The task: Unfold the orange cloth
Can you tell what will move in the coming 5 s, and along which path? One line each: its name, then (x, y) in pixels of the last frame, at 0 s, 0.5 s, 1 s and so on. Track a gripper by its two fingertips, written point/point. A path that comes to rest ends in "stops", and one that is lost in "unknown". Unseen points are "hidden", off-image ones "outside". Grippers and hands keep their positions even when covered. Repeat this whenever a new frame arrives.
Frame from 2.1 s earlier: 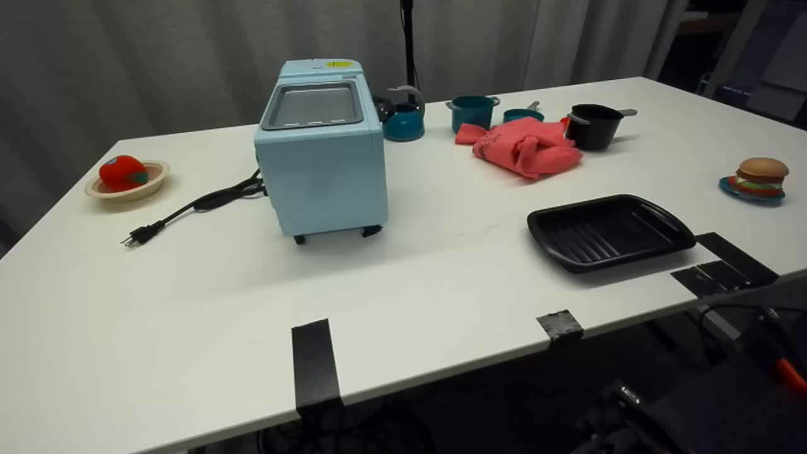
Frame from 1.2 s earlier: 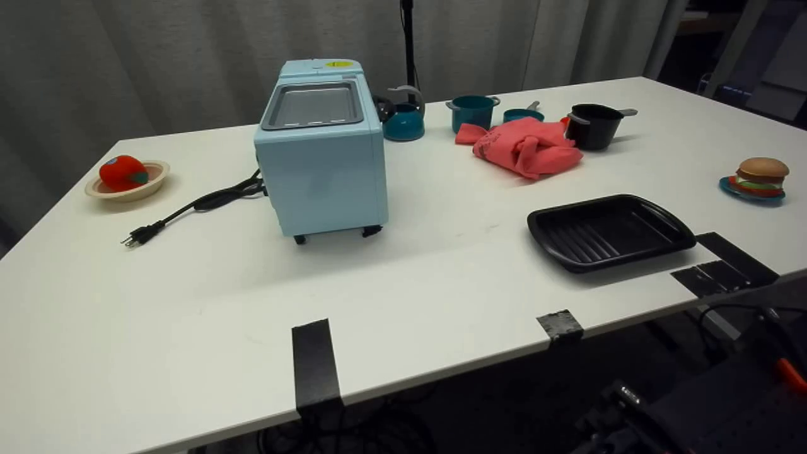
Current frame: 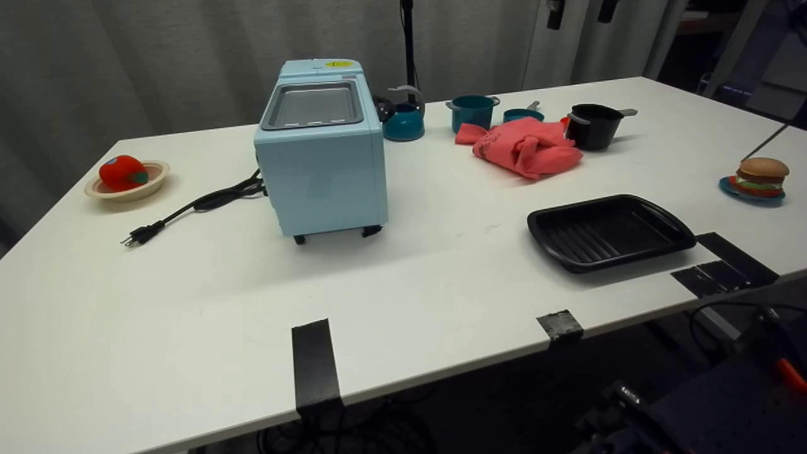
orange cloth: (523, 148) (523, 148) (523, 148) (523, 148) (523, 148) (523, 148) (523, 148) (525, 146) (524, 132) (511, 118) (500, 134)
gripper: (605, 20)/(558, 28) (574, 43)/(528, 49) (574, 43)/(528, 49) (581, 87)/(536, 92) (567, 125)/(524, 124) (555, 135)/(515, 132) (540, 147)/(513, 145) (527, 139)/(521, 139) (533, 100)/(528, 100) (498, 64)/(494, 65) (479, 103)/(475, 105)

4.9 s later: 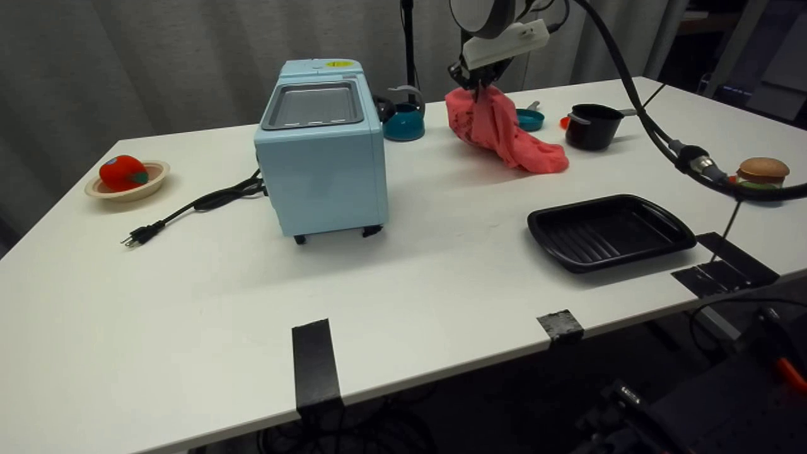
orange cloth: (499, 130) (502, 158) (502, 156) (502, 156) (502, 157) (502, 157) (496, 151) (490, 145) (486, 141) (487, 149) (488, 157)
gripper: (481, 96)/(476, 98) (482, 135)/(466, 142) (520, 124)/(484, 129) (518, 122)/(479, 119) (508, 133)/(470, 128) (501, 146)/(479, 143) (488, 141)/(485, 140) (465, 95)/(462, 94) (442, 81)/(439, 80) (443, 122)/(421, 118) (468, 128)/(426, 120)

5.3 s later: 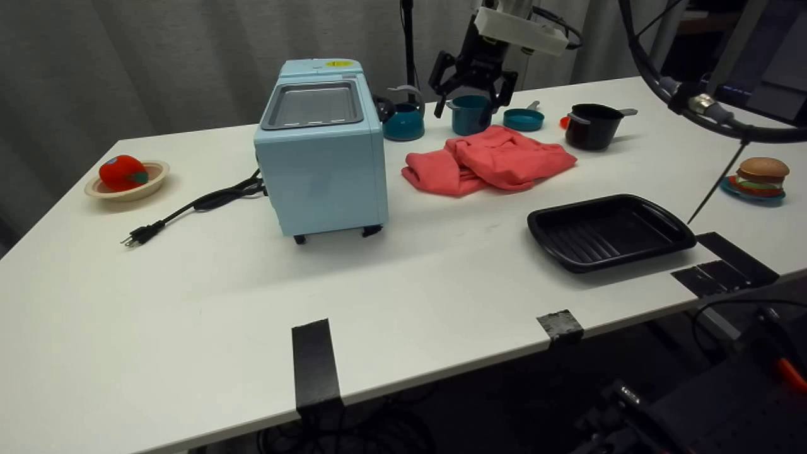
orange cloth: (489, 161) (489, 161) (489, 161) (489, 161) (489, 161) (488, 162) (488, 163) (488, 163) (487, 163) (487, 162) (488, 144)
gripper: (481, 126)/(440, 118) (507, 134)/(466, 127) (536, 148)/(496, 143) (558, 158)/(517, 155) (556, 169)/(522, 166) (538, 171)/(528, 170) (534, 167)/(525, 167) (535, 159)/(514, 157) (522, 158)/(521, 158) (521, 152)/(520, 152) (515, 79)/(515, 78)

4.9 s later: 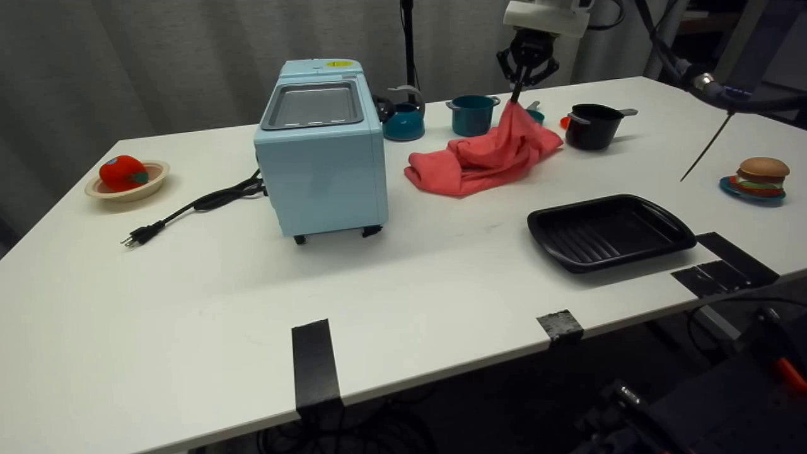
orange cloth: (489, 154) (485, 122) (484, 150) stops
gripper: (515, 102)/(515, 102) (520, 16)/(520, 15) outside outside outside outside (521, 65)/(481, 51) (514, 107)/(476, 98) (522, 123)/(487, 118) (521, 120)/(505, 118) (513, 104)/(513, 104)

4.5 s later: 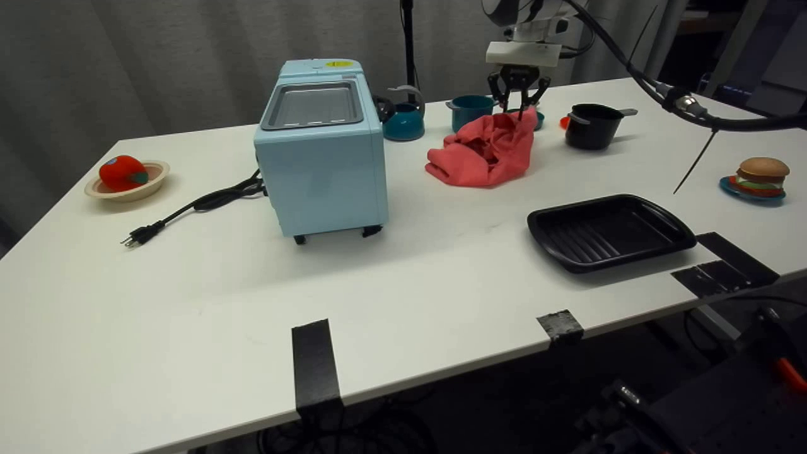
orange cloth: (484, 150) (484, 150) (484, 150) (484, 150) (484, 150) (484, 150) (484, 150) (483, 152) (479, 137) (473, 117) (467, 107)
gripper: (520, 119)/(505, 117) (513, 104)/(512, 104) (521, 114)/(500, 111) (531, 111)/(494, 108) (532, 112)/(495, 110) (531, 113)/(494, 110) (521, 128)/(487, 125) (509, 140)/(495, 138) (497, 114)/(494, 114) (479, 16)/(476, 15) outside

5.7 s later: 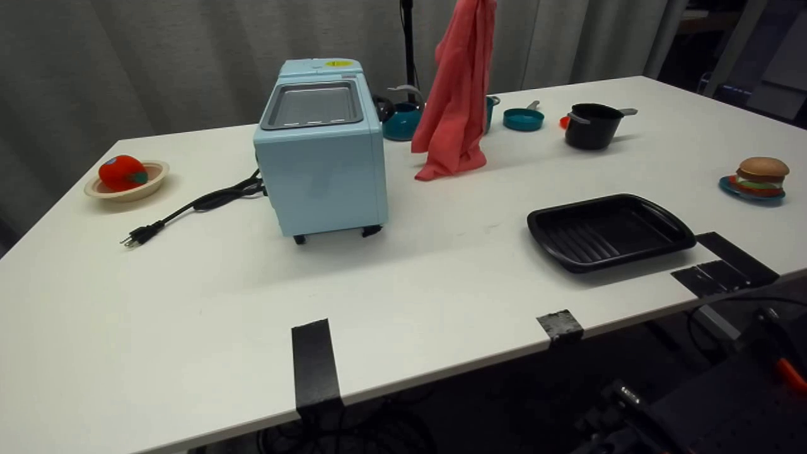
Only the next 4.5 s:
orange cloth: (458, 91) (492, 133) (488, 136) (466, 141) (456, 144) (444, 137) (436, 151) stops
gripper: (480, 5)/(477, 3) (540, 93)/(537, 93) (522, 100)/(518, 99) (480, 99)/(477, 98) (463, 108)/(460, 107) (446, 92)/(443, 91) (438, 78)/(418, 67) (458, 78)/(424, 59) (501, 62)/(465, 45) (518, 52)/(481, 34)

